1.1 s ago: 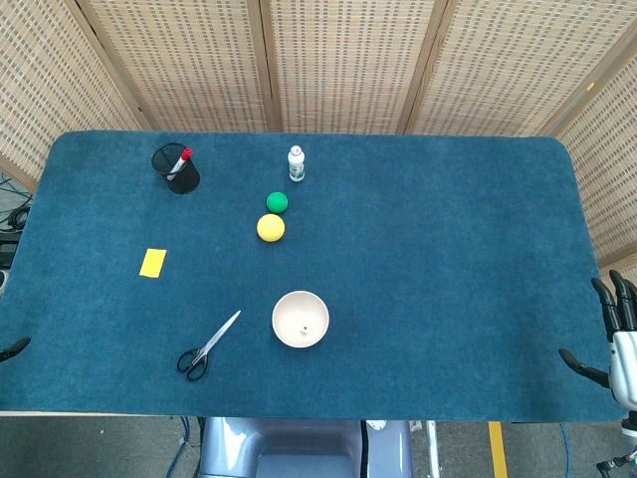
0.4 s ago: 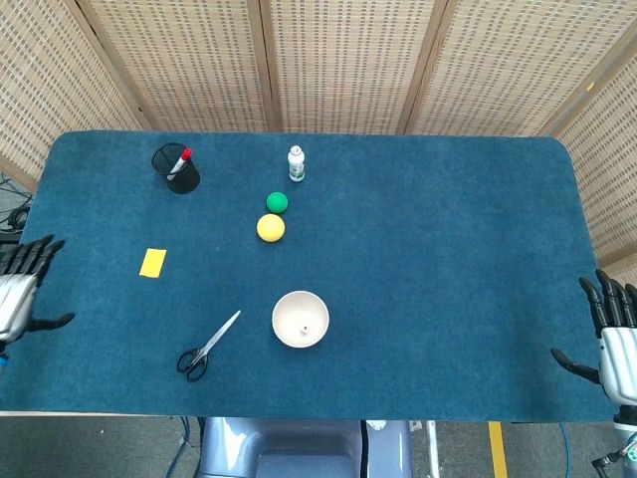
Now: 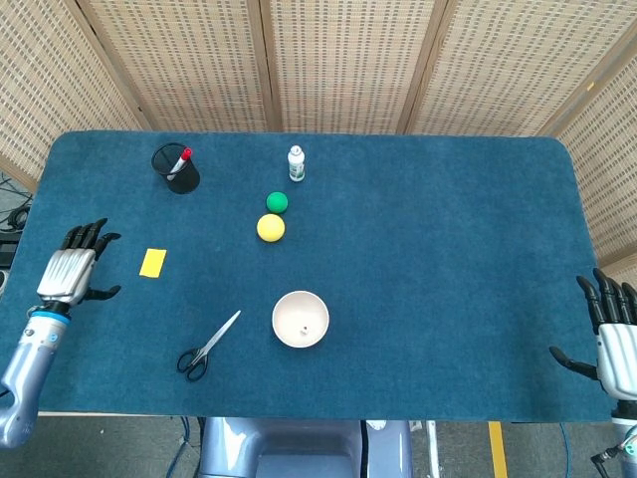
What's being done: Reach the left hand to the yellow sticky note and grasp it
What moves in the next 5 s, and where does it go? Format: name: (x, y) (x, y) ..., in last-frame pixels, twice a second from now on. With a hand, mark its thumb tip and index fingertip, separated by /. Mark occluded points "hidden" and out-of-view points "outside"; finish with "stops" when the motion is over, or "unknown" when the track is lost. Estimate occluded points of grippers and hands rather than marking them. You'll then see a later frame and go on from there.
left robot hand: (120, 288)/(120, 236) (126, 281)/(126, 239) (138, 282)/(137, 247) (144, 278)/(141, 245) (148, 274)/(145, 242) (151, 268)/(150, 236) (149, 251)/(149, 220) (133, 271)/(134, 260) (135, 273)/(136, 268) (139, 274)/(141, 269) (142, 274)/(144, 269)
right robot hand: (550, 348)/(578, 277) (543, 350)/(566, 279) stops

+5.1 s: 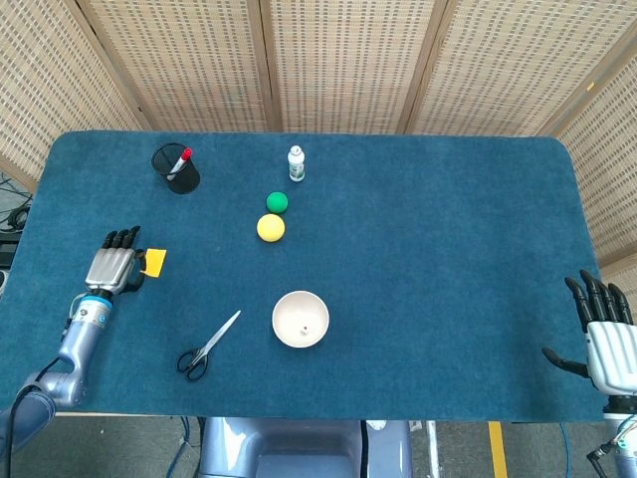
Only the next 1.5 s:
yellow sticky note: (152, 263) (154, 261) (158, 246) (167, 211)
left robot hand: (142, 274)/(144, 269) (142, 266)/(144, 262) (148, 241)/(149, 237) (156, 209)/(157, 205)

